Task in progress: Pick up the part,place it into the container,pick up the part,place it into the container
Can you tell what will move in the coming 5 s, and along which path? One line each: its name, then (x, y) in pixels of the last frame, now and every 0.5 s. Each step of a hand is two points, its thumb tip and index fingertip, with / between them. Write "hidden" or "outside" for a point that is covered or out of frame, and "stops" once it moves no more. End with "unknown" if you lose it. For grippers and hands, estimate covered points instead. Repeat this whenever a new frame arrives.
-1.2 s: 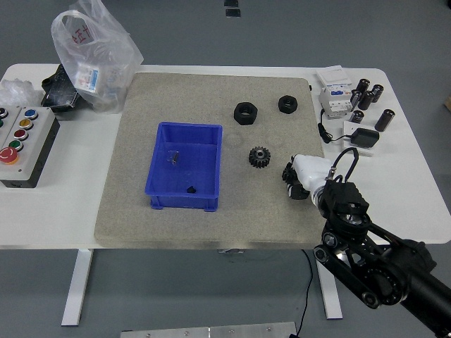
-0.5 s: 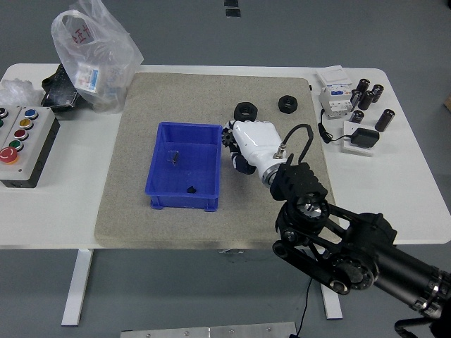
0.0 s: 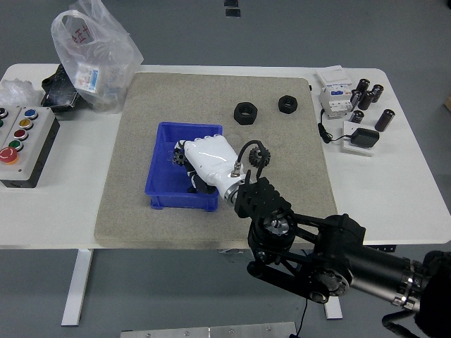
small black gear: (180, 156) (178, 146) (170, 144) (168, 144) stops
large black gear: (259, 157) hidden (259, 157) (259, 157) (259, 159) (242, 150) (209, 143) (163, 168) (157, 186) stops
blue plastic bin: (185, 166) (183, 165) (181, 165) (181, 165) (181, 165) (181, 165) (181, 165) (179, 164) (171, 166) stops
white and black robot hand: (187, 165)/(177, 149) (200, 151)/(194, 124) (236, 156)/(238, 122) (244, 169)/(261, 134) (246, 171)/(257, 144) (237, 162)/(239, 139) (206, 155)/(203, 130) (167, 177)/(158, 140) (193, 153)/(197, 107) (264, 124)/(280, 94) (314, 121)/(334, 101)

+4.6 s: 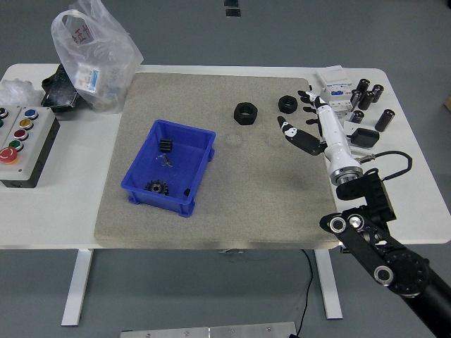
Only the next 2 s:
white and black robot hand: (280, 119)/(299, 92) (322, 121)/(342, 104) (335, 117)/(352, 103) (351, 115)/(365, 101) (369, 100)/(377, 89)

